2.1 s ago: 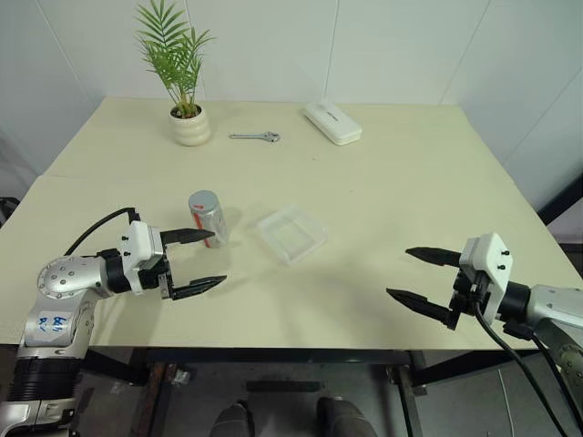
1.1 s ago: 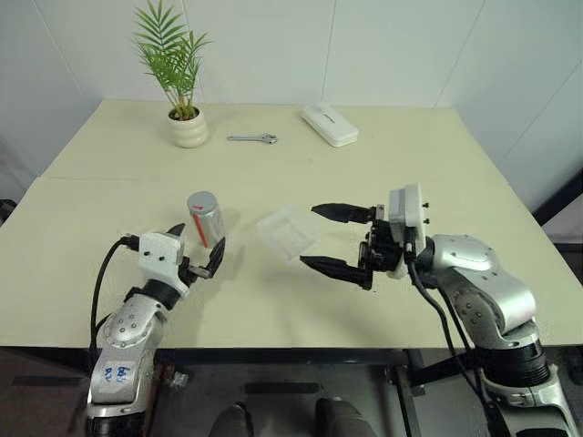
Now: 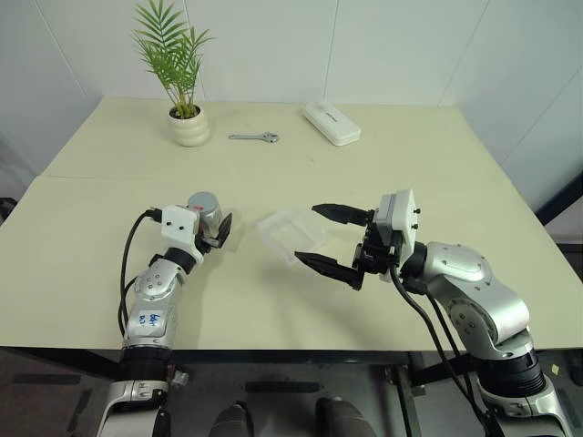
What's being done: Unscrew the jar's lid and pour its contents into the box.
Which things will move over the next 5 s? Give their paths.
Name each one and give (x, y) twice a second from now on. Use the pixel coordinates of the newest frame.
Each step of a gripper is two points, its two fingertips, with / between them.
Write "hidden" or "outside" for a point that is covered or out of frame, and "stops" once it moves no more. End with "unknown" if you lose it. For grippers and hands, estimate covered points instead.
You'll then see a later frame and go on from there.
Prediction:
silver jar with red stripe: (208, 222) (226, 186) (257, 200) (276, 222) (273, 225) (277, 242) (279, 257) (272, 248) stops
gray lid with red mark: (202, 203) (220, 168) (253, 179) (274, 200) (272, 203) (277, 222) (279, 238) (271, 228) stops
left gripper: (192, 205)/(231, 212) (217, 174)/(249, 180) (254, 188)/(274, 206) (276, 210)/(288, 235) (276, 212)/(288, 236) (282, 227)/(294, 255) (287, 240)/(298, 272) (281, 233)/(292, 261) (281, 230)/(294, 257) stops
right gripper: (311, 208)/(293, 252) (308, 168)/(283, 210) (288, 169)/(260, 206) (271, 176)/(242, 210) (268, 182)/(245, 212) (266, 203)/(255, 237) (272, 212)/(267, 256) (270, 194)/(260, 244) (256, 193)/(243, 241) (282, 186)/(269, 231) (309, 185)/(297, 229)

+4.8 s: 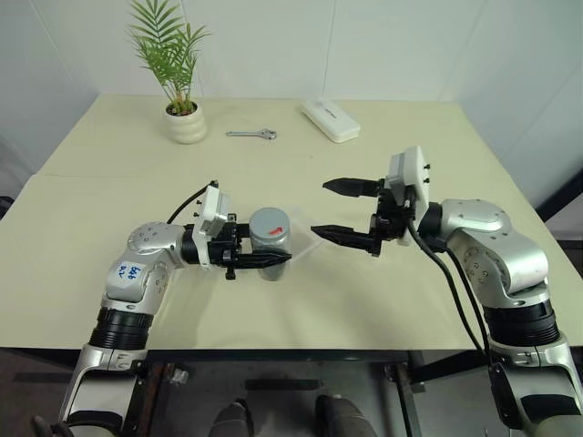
right gripper: (322, 185)/(310, 228) (290, 186)/(278, 230) (258, 188)/(246, 233) (293, 183)/(281, 226) (330, 174)/(318, 214) (260, 188)/(248, 234) (255, 192)/(243, 236) (283, 192)/(273, 235) (312, 185)/(302, 223) (289, 179)/(281, 218) (268, 189)/(258, 224)

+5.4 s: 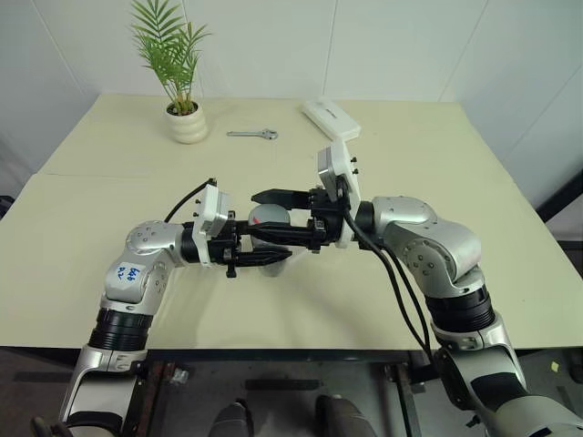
silver jar with red stripe: (271, 243) (268, 244) (262, 237) (257, 219) (255, 198) (260, 179) (271, 172) (278, 177) (252, 176) (192, 174) (159, 190)
gray lid with red mark: (269, 220) (310, 197) (371, 216) hidden hidden hidden hidden hidden hidden hidden hidden
left gripper: (280, 228)/(292, 253) (277, 230)/(291, 255) (271, 223)/(284, 247) (265, 206)/(278, 227) (261, 185)/(274, 203) (262, 174)/(275, 171) (279, 181)/(289, 164) (292, 192)/(300, 176) (255, 182)/(271, 176) (179, 161)/(211, 168) (148, 186)/(181, 193)
right gripper: (251, 198)/(240, 229) (296, 176)/(284, 202) (366, 199)/(349, 214) (372, 220)/(353, 240) (337, 214)/(318, 248) (338, 220)/(317, 254) (342, 223)/(320, 253) (338, 222)/(316, 250) (337, 222)/(314, 250) (338, 222)/(316, 253) (335, 223)/(315, 256)

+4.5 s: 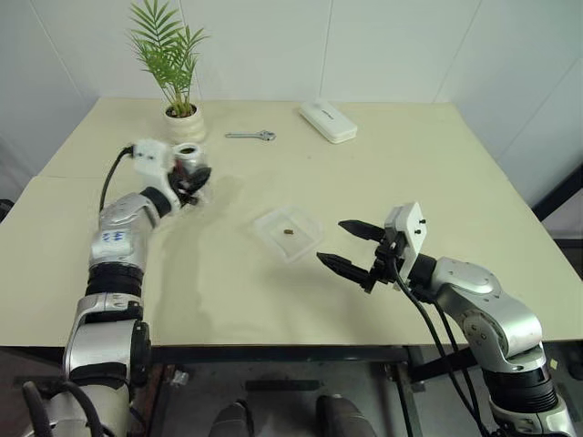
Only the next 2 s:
silver jar with red stripe: (192, 174) (159, 190) (125, 207) (124, 210) (117, 213)
left gripper: (179, 161)/(211, 168) (148, 186)/(181, 193) (116, 210)/(151, 217) (114, 236)/(150, 254) (157, 232)/(183, 268)
right gripper: (338, 222)/(316, 253) (335, 223)/(315, 256) (332, 224)/(314, 259) (336, 226)/(319, 264) (364, 231)/(353, 275)

